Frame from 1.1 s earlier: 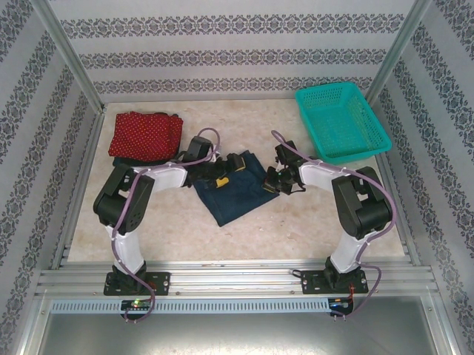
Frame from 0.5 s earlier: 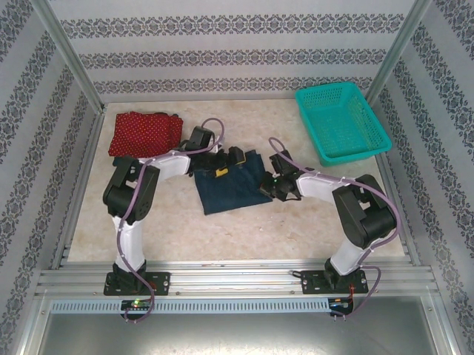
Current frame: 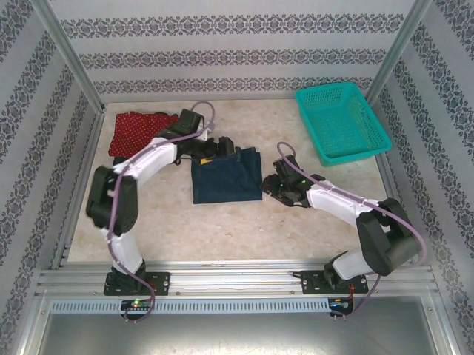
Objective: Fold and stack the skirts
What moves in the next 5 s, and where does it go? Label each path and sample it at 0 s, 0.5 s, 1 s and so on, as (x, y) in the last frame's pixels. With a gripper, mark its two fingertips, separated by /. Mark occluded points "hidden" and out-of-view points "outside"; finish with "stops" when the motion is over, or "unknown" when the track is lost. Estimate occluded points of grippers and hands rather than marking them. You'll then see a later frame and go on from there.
dark blue denim skirt: (227, 175) (227, 175) (227, 175) (225, 172) (225, 172) (225, 171) (226, 168) (220, 164) (192, 145) (175, 131) (159, 120)
robot's left gripper: (212, 159)/(232, 152) (185, 182)/(207, 174) (187, 189)/(203, 182) (187, 189)/(203, 182) (189, 189)/(199, 182) (193, 185)/(202, 179) (200, 175)/(201, 174) (195, 170)/(196, 170) (180, 132)/(181, 132) (169, 112)/(170, 112) (137, 113)/(137, 113)
robot's right gripper: (265, 187)/(277, 194) (229, 159)/(248, 167) (224, 157)/(242, 167) (220, 140)/(237, 149) (227, 142)/(245, 152) (220, 172)/(239, 182) (221, 168)/(238, 181) (229, 164)/(245, 177) (253, 148)/(270, 162) (255, 151)/(274, 164) (257, 155)/(276, 168)

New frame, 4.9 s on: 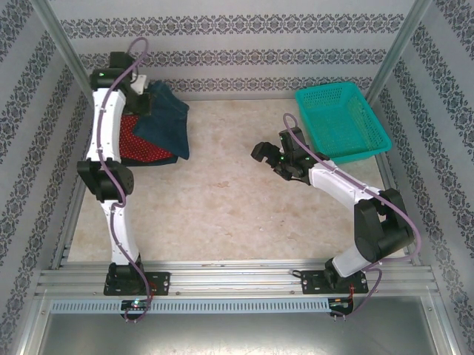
dark blue denim skirt: (162, 121) (145, 117) (146, 126) (145, 129) (145, 129) (145, 129) (147, 128) (151, 126) (151, 126) (152, 126) (149, 128)
robot's left gripper: (144, 113)/(145, 113) (118, 113)/(119, 113) (118, 126)/(119, 126) (117, 135)/(119, 135) (106, 134)/(127, 122) (142, 160)/(157, 142) (159, 152)/(172, 135) (186, 146)/(205, 141) (188, 123)/(209, 121) (172, 139)/(190, 128) (157, 147)/(175, 138)
robot's right gripper: (256, 154)/(275, 167) (259, 157)/(278, 170) (253, 153)/(274, 165) (251, 155)/(273, 166) (253, 154)/(275, 165) (251, 150)/(272, 161) (256, 157)/(278, 165) (257, 152)/(280, 156) (256, 153)/(279, 157) (257, 157)/(279, 161) (263, 158)/(287, 163)

